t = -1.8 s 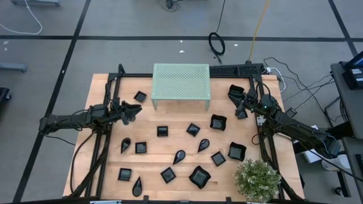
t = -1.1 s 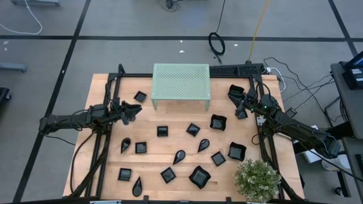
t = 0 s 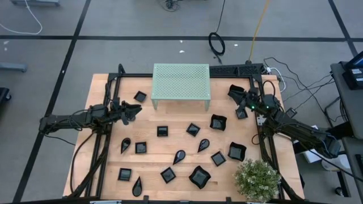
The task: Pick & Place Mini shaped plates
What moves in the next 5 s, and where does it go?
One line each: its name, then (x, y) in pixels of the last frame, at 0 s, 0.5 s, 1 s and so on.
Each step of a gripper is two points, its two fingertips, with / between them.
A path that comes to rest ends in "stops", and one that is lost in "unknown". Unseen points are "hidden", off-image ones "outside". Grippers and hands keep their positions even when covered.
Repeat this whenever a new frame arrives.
black wavy square plate: (236, 92) (236, 92) (236, 92) (236, 92) (236, 92) (234, 91) (223, 86) (211, 80) (202, 76) (199, 78) (197, 79)
robot's right gripper: (230, 92)/(231, 91) (227, 91)/(230, 89) (234, 93)/(239, 90) (231, 100)/(236, 95) (230, 98)/(234, 93) (234, 98)/(234, 96) (239, 94)/(239, 94) (227, 73)/(227, 73) (200, 83)/(200, 83) (198, 85)/(198, 85) (194, 89)/(194, 84)

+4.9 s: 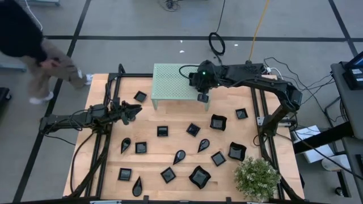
black wavy square plate: (218, 122) (218, 122) (218, 122) (218, 122) (218, 122) (218, 121) (217, 120) (215, 102) (205, 81) (198, 74) (197, 75)
robot's right gripper: (195, 88)/(195, 85) (198, 89)/(199, 83) (226, 106)/(228, 101) (222, 126)/(222, 120) (216, 133)/(217, 126) (216, 130)/(217, 124) (217, 127)/(217, 127) (218, 112)/(218, 112) (201, 85)/(201, 85) (197, 81)/(197, 81) (197, 82)/(197, 81)

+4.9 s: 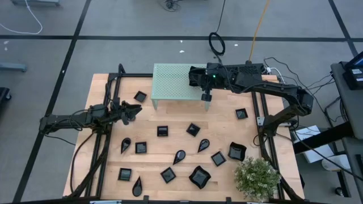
black wavy square plate: (237, 151) (237, 151) (237, 151) (237, 151) (237, 150) (234, 150) (226, 143) (211, 118) (202, 90) (199, 79) (198, 78)
robot's right gripper: (197, 82)/(197, 81) (198, 83)/(199, 79) (223, 119)/(224, 115) (237, 146)/(238, 142) (235, 147)/(236, 143) (235, 147)/(235, 146) (221, 138)/(221, 138) (209, 111)/(209, 111) (200, 80)/(200, 80) (198, 69)/(198, 69) (198, 68)/(198, 68)

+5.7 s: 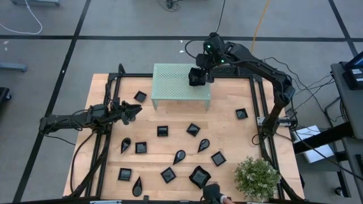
robot's right gripper: (198, 69)/(198, 67) (196, 67)/(196, 64) (196, 67)/(196, 65) (209, 87)/(210, 85) (211, 124)/(212, 121) (211, 142)/(212, 138) (206, 149)/(206, 144) (203, 167)/(202, 162) (202, 171)/(202, 165) (202, 171)/(202, 167) (203, 172)/(203, 172)

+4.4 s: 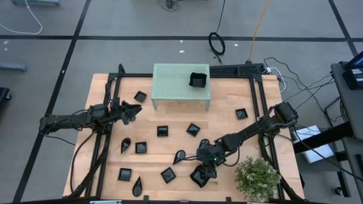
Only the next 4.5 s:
black wavy square plate: (201, 176) (205, 178) (199, 162) (196, 122) (200, 88) (200, 80) (199, 77) stops
robot's right gripper: (202, 171)/(202, 166) (203, 171)/(203, 170) (197, 158)/(197, 158) (195, 111)/(195, 111) (202, 78)/(202, 78) (202, 70)/(202, 70) (199, 67)/(199, 67) stops

